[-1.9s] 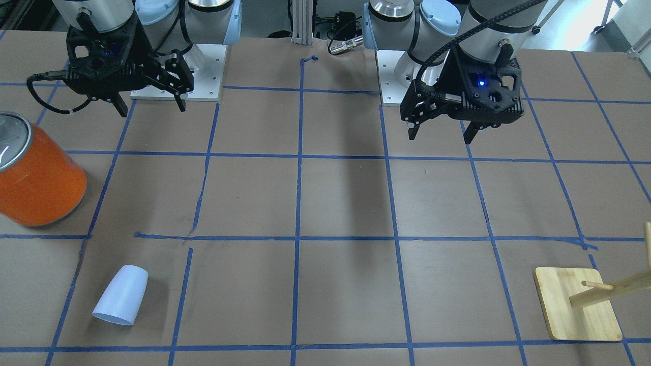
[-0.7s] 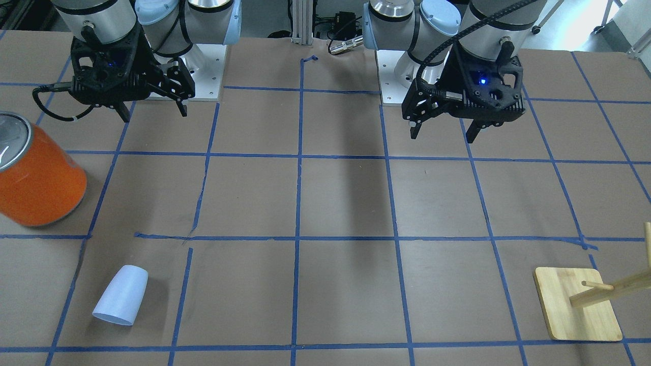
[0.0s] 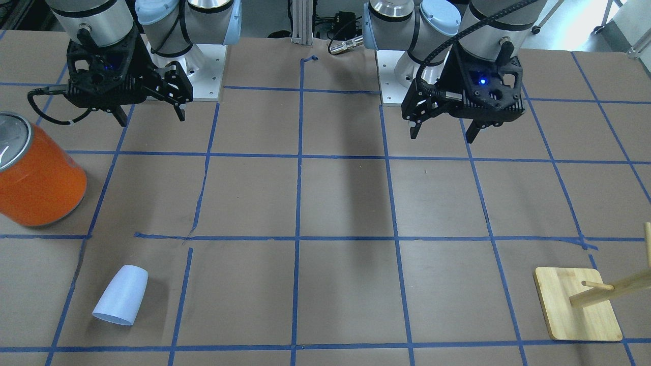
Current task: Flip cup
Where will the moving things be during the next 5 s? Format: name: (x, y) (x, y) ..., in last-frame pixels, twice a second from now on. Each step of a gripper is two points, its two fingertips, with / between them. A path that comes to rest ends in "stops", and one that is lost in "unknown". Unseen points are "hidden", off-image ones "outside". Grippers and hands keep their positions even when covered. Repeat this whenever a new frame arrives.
light blue cup: (121, 295) (121, 295) (121, 295) (121, 295) (121, 295) (121, 295) (121, 295) (121, 296) (124, 301) (160, 300) (226, 290)
robot's right gripper: (180, 118)/(128, 123) (151, 167)/(99, 169) (137, 206)/(88, 203) (143, 240)/(99, 236) (144, 259)/(103, 253) (145, 274)/(105, 268) (146, 284)/(107, 278) (146, 288)/(107, 282) (147, 289)/(115, 286) (161, 282)/(125, 293) (230, 265)/(201, 287)

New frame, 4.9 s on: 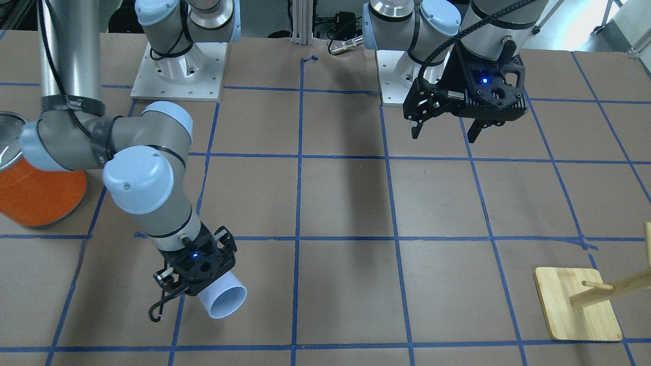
light blue cup: (220, 293) (262, 273) (304, 254) (321, 248) (332, 244) (336, 244) stops
robot's left gripper: (466, 140)/(416, 137) (467, 140)/(416, 136) (467, 139)/(416, 136) (467, 139)/(416, 136) (467, 140)/(416, 136) (466, 140)/(416, 136) (466, 139)/(416, 136) (466, 140)/(415, 136) (469, 139)/(418, 136) (476, 144)/(426, 141) (452, 195)/(410, 185)
robot's right gripper: (221, 268)/(190, 289) (278, 250)/(257, 276) (303, 236)/(291, 262) (316, 231)/(309, 256) (324, 231)/(321, 256) (330, 230)/(330, 255) (334, 225)/(334, 255) (335, 224)/(335, 256) (329, 212)/(323, 243) (289, 207)/(262, 235) (225, 189)/(178, 197)

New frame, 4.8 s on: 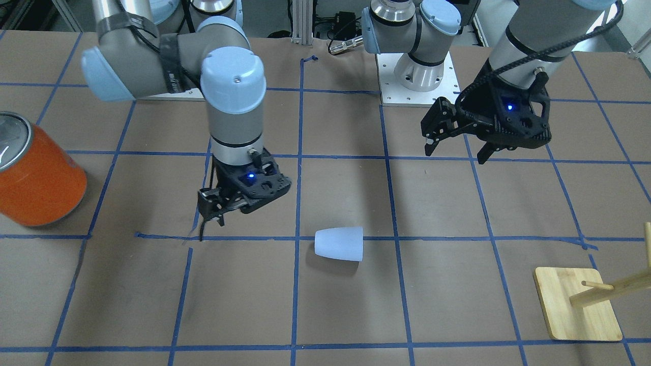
light blue cup: (340, 244) (340, 244) (340, 244) (340, 244) (340, 244) (340, 244) (339, 244) (337, 244) (347, 245) (373, 253) (413, 266)
robot's left gripper: (469, 170)/(423, 161) (416, 218)/(381, 206) (380, 238)/(353, 227) (366, 247)/(342, 235) (362, 247)/(340, 237) (358, 241)/(337, 234) (354, 242)/(337, 239) (344, 244)/(340, 243) (342, 242)/(341, 242) (370, 251)/(368, 251) (427, 262)/(425, 262)
robot's right gripper: (249, 197)/(207, 214) (209, 172)/(161, 170) (204, 132)/(155, 126) (195, 126)/(147, 124) (174, 136)/(130, 129) (188, 135)/(142, 126) (185, 136)/(138, 130) (170, 142)/(121, 135) (170, 142)/(122, 136) (192, 138)/(143, 135) (194, 142)/(145, 139)

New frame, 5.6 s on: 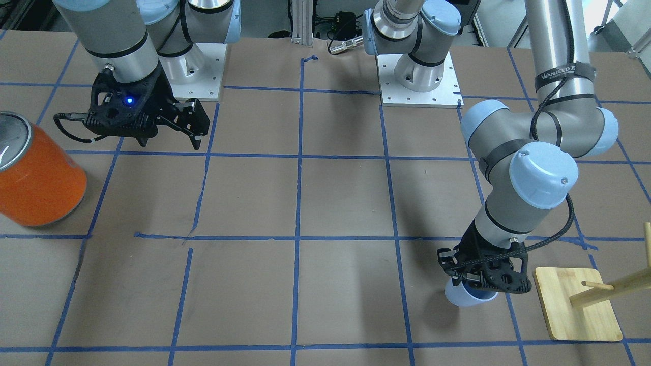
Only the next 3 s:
robot's left gripper: (457, 281)/(454, 281) (454, 283)/(452, 283) (457, 284)/(446, 283) (459, 262)/(427, 258) (461, 187)/(420, 182) (478, 138)/(427, 133) (489, 134)/(436, 130)

